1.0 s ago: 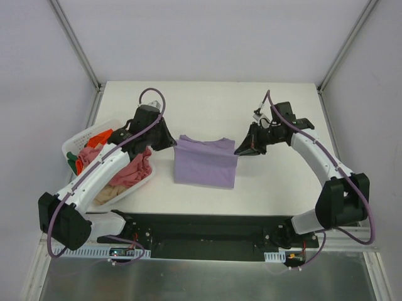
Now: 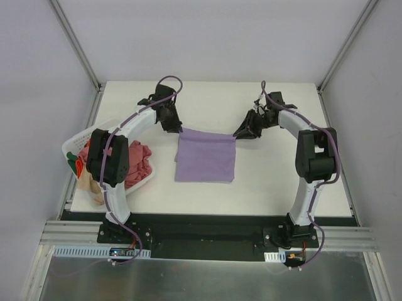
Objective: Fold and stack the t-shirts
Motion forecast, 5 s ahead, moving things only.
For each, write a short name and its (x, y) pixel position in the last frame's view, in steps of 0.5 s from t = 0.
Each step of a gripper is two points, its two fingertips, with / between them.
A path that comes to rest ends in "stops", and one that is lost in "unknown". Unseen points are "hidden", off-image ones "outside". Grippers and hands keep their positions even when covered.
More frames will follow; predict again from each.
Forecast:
purple t-shirt: (205, 156) (206, 155) (206, 155) (207, 154) (207, 153) (213, 149) (223, 142) (233, 135) (263, 122) (289, 112) (288, 110)
robot's left gripper: (179, 131)/(181, 130) (175, 130)/(194, 123) (184, 141)/(202, 135) (183, 137)/(201, 130) (161, 142)/(181, 135) (153, 158)/(173, 151) (153, 158)/(173, 151) (156, 155)/(176, 148) (159, 147)/(178, 139) stops
robot's right gripper: (235, 135)/(237, 138) (233, 131)/(246, 140) (220, 130)/(232, 138) (224, 126)/(238, 133) (234, 140)/(251, 145) (224, 155)/(238, 157) (228, 153)/(228, 153) (256, 132)/(256, 132) (292, 119)/(293, 119) (310, 116)/(310, 116) (305, 110)/(316, 111)

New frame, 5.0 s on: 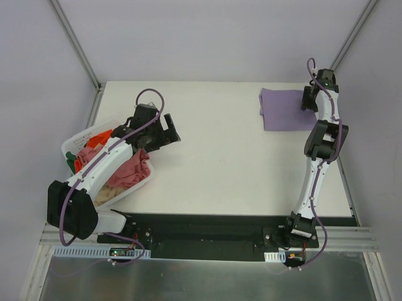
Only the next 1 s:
robot's left gripper: (159, 146)/(179, 139) (160, 146)/(180, 139) (156, 159)/(177, 154)
robot's right gripper: (305, 110)/(315, 111) (306, 95)/(328, 100) (273, 158)/(292, 166)

